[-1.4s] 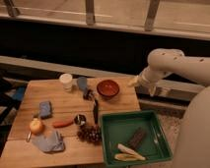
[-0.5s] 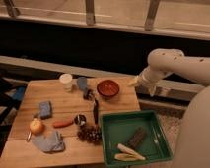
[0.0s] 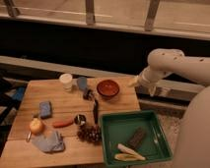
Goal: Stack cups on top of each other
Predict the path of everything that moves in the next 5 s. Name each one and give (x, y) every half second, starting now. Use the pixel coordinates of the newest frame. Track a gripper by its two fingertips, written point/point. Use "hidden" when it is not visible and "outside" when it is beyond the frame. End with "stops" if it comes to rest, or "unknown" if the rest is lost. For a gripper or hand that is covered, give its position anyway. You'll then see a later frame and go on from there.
robot's right gripper: (131, 86)/(153, 94) (131, 86)/(152, 94) (122, 82)/(143, 89) (100, 78)/(121, 83) (89, 75)/(109, 79) (89, 74)/(110, 78) (78, 73)/(99, 74) (68, 73)/(87, 73) (70, 75)/(88, 76) (71, 76)/(89, 77) (72, 77)/(89, 78)

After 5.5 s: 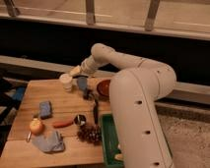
blue cup: (82, 84) (82, 84) (82, 84) (82, 84) (82, 84) (82, 84) (82, 85) (81, 84) (79, 80) (76, 73) (70, 70)
robot's right gripper: (73, 75)/(90, 77) (78, 75)/(93, 78) (79, 77)/(94, 81) (78, 77)/(93, 81) (77, 78)/(91, 82) (76, 78)/(91, 81) (78, 78)/(93, 80) (83, 81)/(90, 83) (86, 80)/(87, 81) (84, 72)/(85, 72) (78, 70)/(79, 70)

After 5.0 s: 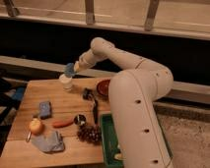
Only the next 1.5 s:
blue cup: (70, 70) (63, 73) (64, 72) (66, 73)
robot's right gripper: (78, 70)/(79, 70) (71, 71)/(72, 71) (72, 70)/(73, 70) (69, 72)/(78, 72)

